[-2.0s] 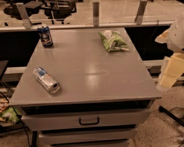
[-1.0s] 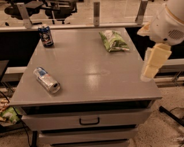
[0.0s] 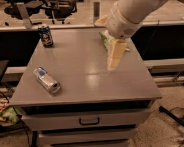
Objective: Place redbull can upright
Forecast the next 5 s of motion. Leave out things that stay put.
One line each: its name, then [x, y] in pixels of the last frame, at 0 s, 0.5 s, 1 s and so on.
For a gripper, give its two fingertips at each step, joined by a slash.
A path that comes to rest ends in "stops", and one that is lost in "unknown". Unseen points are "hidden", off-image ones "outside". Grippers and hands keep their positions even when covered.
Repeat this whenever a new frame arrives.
robot gripper with yellow fingers: [95, 24]/[111, 69] [74, 24]/[99, 68] [56, 34]/[92, 70] [46, 42]/[88, 71] [45, 43]/[87, 71] [41, 46]/[84, 69] [34, 53]/[80, 69] [27, 62]/[76, 70] [24, 71]/[74, 71] [23, 79]/[72, 72] [21, 84]/[70, 73]

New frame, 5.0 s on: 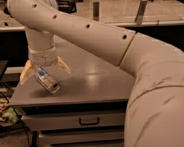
silver and blue Red Bull can: [46, 80] [46, 80] [46, 80] [47, 80] [45, 76] [40, 69] [36, 61] [35, 54] [34, 50] [33, 48] [33, 45]
robot gripper with yellow fingers: [21, 84]/[70, 73] [24, 87]/[68, 73] [26, 90]/[65, 74] [39, 88]/[57, 79] [36, 82]/[54, 77] [31, 73]/[49, 73] [26, 63]/[43, 67] [26, 53]/[42, 62] [25, 47]/[40, 58] [25, 42]/[37, 56] [26, 39]/[37, 54]

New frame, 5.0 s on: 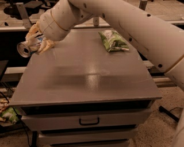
silver and blue Red Bull can: [33, 45] [36, 43] [39, 40] [42, 39] [46, 39] [48, 40] [47, 40] [51, 41] [59, 41] [64, 42] [66, 42]
robot gripper with yellow fingers: [26, 39]/[37, 54] [30, 35]/[38, 52] [34, 31]/[39, 49] [40, 29]/[42, 48] [45, 30]/[43, 47] [48, 31]/[43, 47] [49, 31]/[43, 47] [55, 33]/[46, 46] [64, 34]/[53, 44] [68, 36]/[57, 44] [70, 36]/[57, 44]

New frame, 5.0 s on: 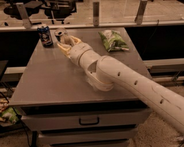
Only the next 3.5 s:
robot gripper with yellow fingers: [70, 36]/[57, 44] [71, 35]/[58, 41] [73, 34]/[60, 39] [73, 35]/[60, 38] [73, 37]/[60, 40] [72, 39]/[60, 42] [72, 39]/[59, 42] [71, 39]/[58, 43]

